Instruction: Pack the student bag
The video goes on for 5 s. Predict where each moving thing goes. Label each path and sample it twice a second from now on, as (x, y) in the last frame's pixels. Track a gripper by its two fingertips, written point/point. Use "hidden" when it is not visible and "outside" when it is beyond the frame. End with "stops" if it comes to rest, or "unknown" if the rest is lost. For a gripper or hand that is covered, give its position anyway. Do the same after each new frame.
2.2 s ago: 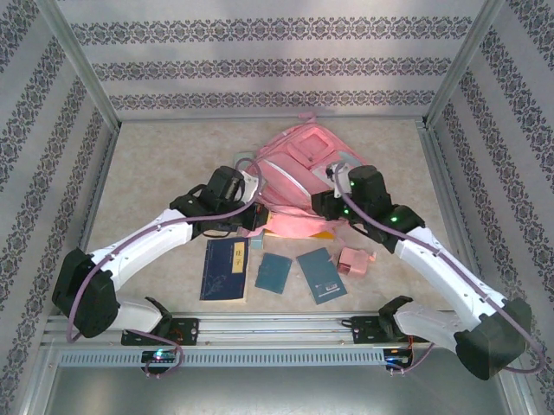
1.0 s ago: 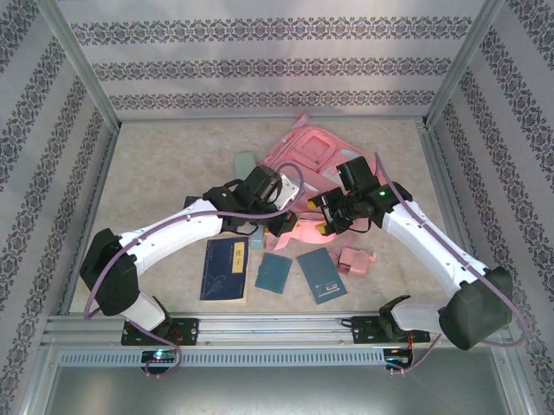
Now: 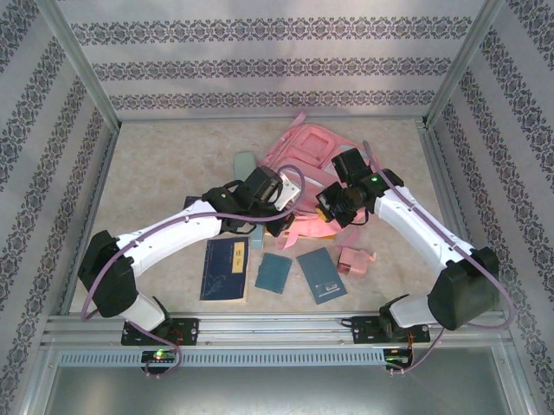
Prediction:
robot's left gripper: (291, 219)/(291, 220) (272, 215)/(272, 215) (266, 214)/(266, 214) (280, 208)/(280, 208) (298, 213)/(298, 213) (300, 216)/(300, 216) (303, 219)/(303, 219) (302, 219)/(302, 219) (289, 211)/(289, 211) (292, 195)/(292, 195) (271, 192)/(271, 192)
robot's right gripper: (321, 213)/(321, 214) (331, 207)/(331, 208) (337, 198)/(340, 200) (339, 186)/(349, 195) (319, 195)/(325, 207) (316, 204)/(321, 220) (315, 208)/(319, 218) (322, 212)/(322, 213) (327, 207)/(327, 208) (334, 204)/(334, 204) (338, 216)/(339, 216)

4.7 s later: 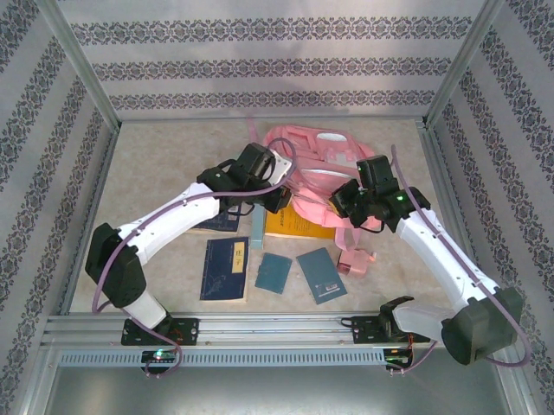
pink backpack: (322, 176) (320, 179) (317, 182) (312, 179) stops
robot's left gripper: (288, 197)/(288, 197) (264, 199)/(264, 199) (265, 213)/(280, 220) (266, 204)/(282, 210) (269, 201)/(283, 207) (281, 203)/(283, 204) (276, 205)/(276, 205) (269, 198)/(269, 198) (261, 193)/(261, 193) (259, 188)/(261, 188) (242, 175)/(255, 174)
robot's right gripper: (333, 204)/(333, 204) (339, 217)/(339, 218) (331, 214)/(331, 215) (322, 203)/(323, 204) (319, 202)/(319, 203) (317, 203)/(317, 204) (318, 205)/(318, 206) (319, 205)/(320, 206) (321, 208)/(321, 209) (322, 206)/(322, 206) (325, 205)/(325, 206)

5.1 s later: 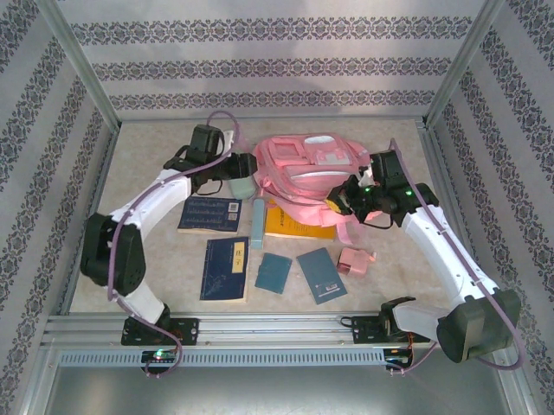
pink backpack: (313, 179) (295, 154) (277, 150) (261, 180) (254, 186) (254, 186) (253, 184) (252, 182) stops
robot's left gripper: (242, 167)/(256, 166) (207, 157)/(223, 151) (196, 160)/(214, 154) (209, 169)/(228, 167) (262, 181)/(281, 186) (261, 182)/(279, 187) (275, 180)/(275, 180) (271, 165)/(271, 165) (268, 158)/(269, 158) (267, 156)/(267, 155) (249, 144)/(250, 144)
robot's right gripper: (326, 201)/(327, 201) (314, 158)/(314, 159) (268, 152)/(268, 152) (290, 219)/(303, 224) (325, 206)/(340, 213) (326, 217)/(340, 225) (320, 204)/(330, 214) (315, 172)/(322, 186) (305, 162)/(312, 177) (300, 169)/(302, 173) (303, 151)/(303, 152)

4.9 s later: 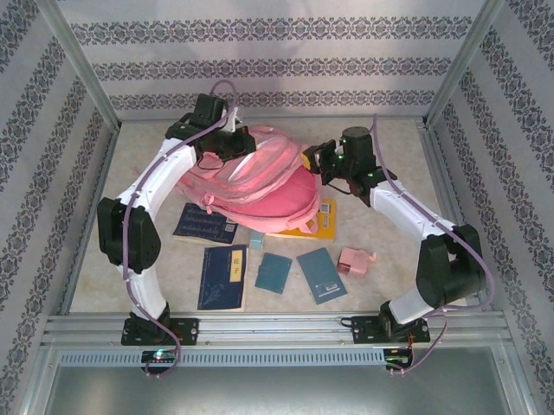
pink pencil sharpener: (354, 262) (354, 262) (354, 262) (354, 262) (354, 262) (354, 262) (354, 263) (351, 263) (348, 262) (347, 260) (350, 249)
robot's left gripper: (255, 149)/(255, 149) (245, 139)/(245, 139) (237, 143)/(254, 141) (270, 150)/(289, 158) (276, 159)/(276, 159) (268, 149)/(269, 150) (270, 155)/(271, 155) (268, 159)/(269, 159) stops
robot's right gripper: (302, 155)/(302, 156) (304, 159)/(304, 160) (292, 138)/(292, 139) (289, 137)/(289, 139) (289, 137)/(290, 145) (325, 165)/(335, 177) (348, 252)/(381, 262) (341, 256)/(371, 270) (337, 253)/(366, 268) (334, 253)/(360, 268) (340, 251)/(362, 263)

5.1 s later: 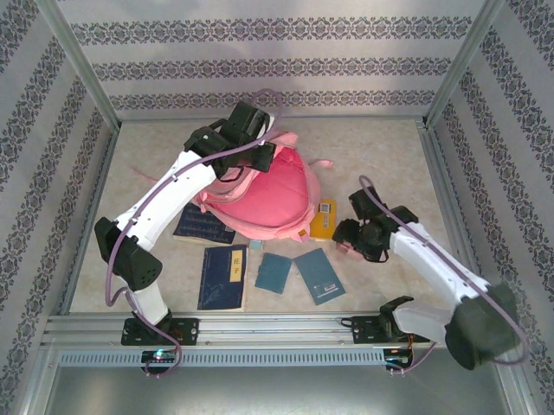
pink backpack: (255, 185) (256, 182) (259, 177) (256, 172) (255, 170) (253, 159) (248, 153) stops
pink pencil sharpener: (351, 245) (309, 184) (280, 162) hidden hidden hidden hidden hidden hidden hidden hidden
slim light blue box: (258, 224) (258, 224) (258, 224) (258, 224) (258, 224) (258, 224) (258, 224) (258, 224) (258, 224) (262, 217) (298, 216)
robot's left gripper: (265, 155)/(266, 155) (264, 139)/(265, 139) (271, 133)/(272, 133) (265, 125)/(266, 125) (261, 121)/(262, 121) (257, 109)/(258, 109) (252, 103)/(253, 103) stops
robot's right gripper: (340, 240)/(363, 252) (304, 177)/(321, 189) (269, 151)/(284, 166) (255, 140)/(272, 160) (276, 134)/(296, 145) (266, 198)/(288, 191) (256, 218)/(281, 216) (243, 215)/(269, 216) (250, 223)/(267, 224) (256, 222)/(265, 222) (283, 214)/(293, 214)

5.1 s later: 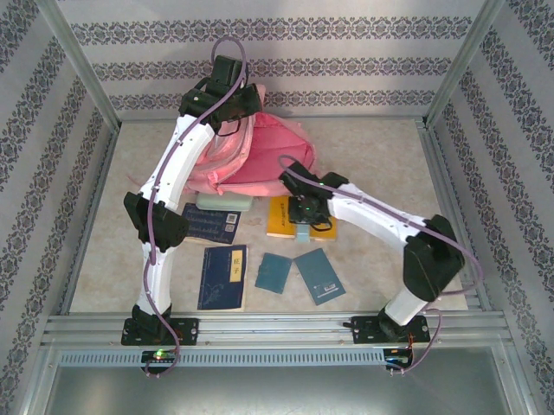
pink backpack: (248, 152) (248, 153) (250, 159) (254, 163) (253, 161) (251, 157) (246, 152) (243, 151) stops
slim light blue box: (304, 216) (325, 204) (304, 168) (270, 156) (259, 156) hidden hidden hidden hidden hidden hidden
pale green case: (224, 202) (225, 203) (229, 205) (234, 207) (235, 207) (236, 207) (236, 207) (236, 207) (235, 206) stops
robot's left gripper: (252, 103)/(252, 102) (258, 105)/(259, 105) (266, 110)/(266, 110) (268, 108)/(268, 108) (263, 101)/(263, 100) (252, 93)/(253, 93) (241, 91)/(242, 90) (246, 97)/(247, 97) (246, 99)/(247, 99) (239, 97)/(239, 97) (241, 98)/(241, 97)
robot's right gripper: (296, 217)/(307, 217) (325, 203)/(335, 205) (300, 164)/(307, 169) (257, 152)/(263, 158) (237, 149)/(252, 165) (259, 162)/(275, 158) (254, 224)/(260, 200) (246, 213)/(250, 189) (244, 216)/(246, 193) (254, 225)/(257, 202) (246, 225)/(248, 202)

